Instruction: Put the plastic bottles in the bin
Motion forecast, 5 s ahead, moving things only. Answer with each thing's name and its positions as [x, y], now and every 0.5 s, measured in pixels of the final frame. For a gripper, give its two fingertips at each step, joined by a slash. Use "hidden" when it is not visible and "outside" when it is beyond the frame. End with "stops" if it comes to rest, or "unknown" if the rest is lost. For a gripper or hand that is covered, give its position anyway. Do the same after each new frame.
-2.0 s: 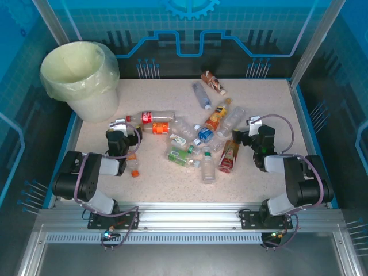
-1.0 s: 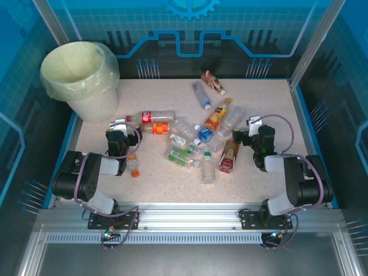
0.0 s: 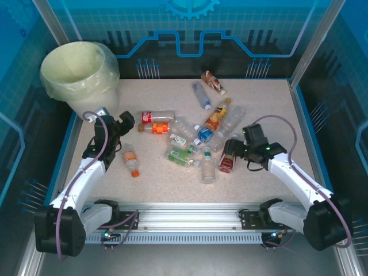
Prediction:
red and gold label bottle: [229, 154] [229, 154] [231, 154] [219, 143] [206, 132] [193, 127] [188, 126] [171, 115] [126, 80] [84, 47] [86, 53]
robot's left gripper: [110, 127]/[126, 115] [121, 133]/[135, 120] [139, 132]/[154, 121] [148, 129]/[163, 120] [175, 127]/[190, 123] [184, 126]/[199, 123] [187, 124]/[197, 122] [166, 121]/[177, 117] [98, 75]/[112, 69] [61, 36]/[76, 30] [72, 43]/[84, 38]
robot's right gripper: [229, 148]/[248, 153] [220, 160]/[240, 166] [222, 163]/[240, 166] [227, 163]/[241, 163] [207, 147]/[220, 144] [190, 146]/[200, 141] [185, 146]/[195, 140] [184, 145]/[201, 134] [199, 132]/[219, 128] [201, 130]/[221, 127] [204, 130]/[225, 127]

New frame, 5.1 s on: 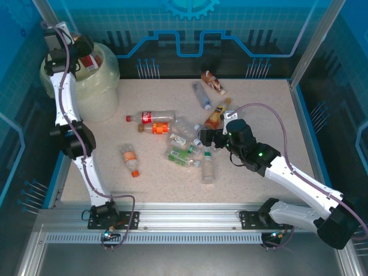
red and gold label bottle: [86, 53] [99, 58] [114, 61] hidden hidden hidden hidden hidden hidden hidden hidden
clear bottle with green neck band: [208, 167] [208, 167] [208, 167] [208, 167] [208, 167] [208, 167] [210, 167] [210, 167] [208, 160] [201, 146] [186, 131]
white bin with green liner: [83, 80] [94, 81] [108, 81] stops
robot's left gripper: [75, 46]/[87, 41] [98, 61]/[107, 55] [115, 66]/[126, 57] [107, 57]/[121, 47] [99, 60]/[113, 48] [113, 93]/[127, 80] [125, 118]/[139, 105] [134, 125]/[149, 113] [138, 124]/[153, 112] [157, 130]/[172, 121] [180, 136]/[193, 133]
robot's right gripper: [204, 131]/[225, 128] [203, 132]/[223, 129] [204, 131]/[224, 129] [211, 143]/[230, 145] [204, 169]/[224, 169] [202, 175]/[222, 172] [202, 178]/[219, 173] [207, 181]/[221, 176] [208, 176]/[218, 171] [198, 157]/[208, 152] [185, 148]/[194, 143]

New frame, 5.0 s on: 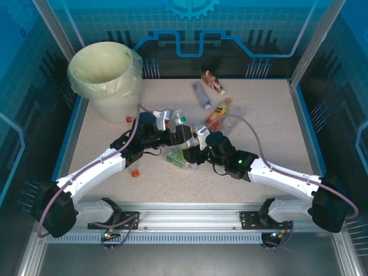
clear bottle with green neck band: [185, 130] [182, 131] [176, 126] [169, 119] [149, 95] [115, 60] [107, 52] [113, 56] hidden hidden [116, 71]
robot's left gripper: [180, 136]/[193, 133] [179, 133]/[190, 132] [180, 133]/[188, 132] [170, 125]/[180, 123] [142, 92]/[153, 89] [99, 53]/[112, 47] [95, 49]/[106, 42] [104, 59]/[112, 50] [103, 60]/[114, 47] [103, 57]/[115, 42] [104, 75]/[122, 62]
robot's right gripper: [184, 149]/[194, 144] [180, 149]/[189, 143] [176, 151]/[188, 142] [179, 147]/[196, 136] [185, 137]/[205, 130] [193, 130]/[213, 125] [196, 132]/[216, 128] [208, 129]/[229, 128] [211, 131]/[233, 131] [210, 132]/[231, 132] [209, 133]/[230, 133]

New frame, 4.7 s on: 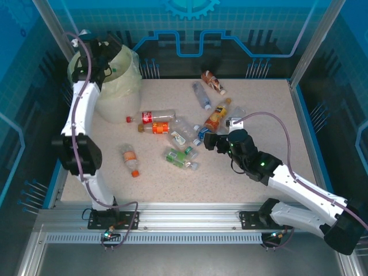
small bottle with orange cap: [131, 160] [131, 160] [131, 160] [131, 160] [132, 159] [133, 154] [134, 121] [126, 75] [105, 50] hidden hidden
robot's left gripper: [101, 56]/[114, 41] [109, 87]/[129, 76] [113, 142]/[133, 133] [119, 160]/[137, 151] [125, 161]/[140, 153] [128, 161]/[138, 156] [133, 128]/[141, 124] [127, 73]/[136, 69] [98, 50]/[108, 46] [88, 58]/[99, 58] [78, 61]/[92, 61]
robot's right gripper: [209, 133]/[230, 133] [210, 133]/[230, 134] [209, 134]/[229, 136] [204, 136]/[224, 136] [197, 137]/[217, 135] [193, 137]/[212, 133] [187, 134]/[204, 128] [179, 131]/[194, 123] [184, 131]/[200, 122] [188, 135]/[205, 127] [189, 137]/[206, 130]

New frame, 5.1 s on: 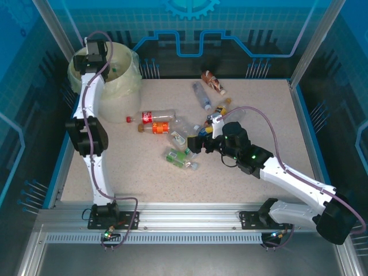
blue label bottle: [209, 137] [209, 137] [209, 137] [209, 137] [209, 137] [209, 137] [209, 133] [210, 130] [211, 125] [211, 122] [208, 117]
robot's left gripper: [78, 63]/[93, 64] [79, 65]/[97, 64] [83, 57]/[104, 50] [104, 60]/[122, 51] [108, 70]/[124, 60] [111, 92]/[127, 82] [113, 95]/[128, 84] [117, 96]/[131, 84] [151, 100]/[167, 94] [181, 108]/[195, 105] [199, 113]/[211, 111]
robot's right gripper: [189, 137]/[206, 130] [189, 136]/[207, 129] [195, 134]/[214, 130] [208, 144]/[226, 139] [207, 145]/[224, 138] [206, 145]/[221, 136] [209, 151]/[221, 143] [211, 150]/[220, 144] [210, 141]/[221, 136] [209, 138]/[217, 136] [202, 134]/[207, 132]

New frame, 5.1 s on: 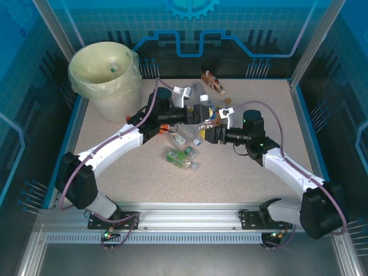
blue label bottle: [207, 116] [206, 115] [206, 113] [190, 112] [153, 85] [120, 57] [108, 54] [107, 58] [109, 60] hidden hidden
robot's left gripper: [201, 114]/[212, 113] [206, 115]/[213, 115] [205, 112]/[212, 111] [188, 110]/[198, 110] [146, 85]/[158, 82] [111, 52]/[122, 45] [96, 52]/[102, 41] [100, 61]/[101, 49] [102, 62]/[101, 44] [99, 62]/[98, 41] [95, 57]/[95, 36]
robot's right gripper: [201, 132]/[206, 131] [198, 133]/[202, 130] [195, 135]/[203, 131] [201, 131]/[215, 129] [204, 133]/[220, 132] [205, 132]/[220, 130] [208, 131]/[225, 129] [212, 131]/[230, 129] [216, 135]/[235, 133] [220, 133]/[238, 134] [228, 131]/[246, 138]

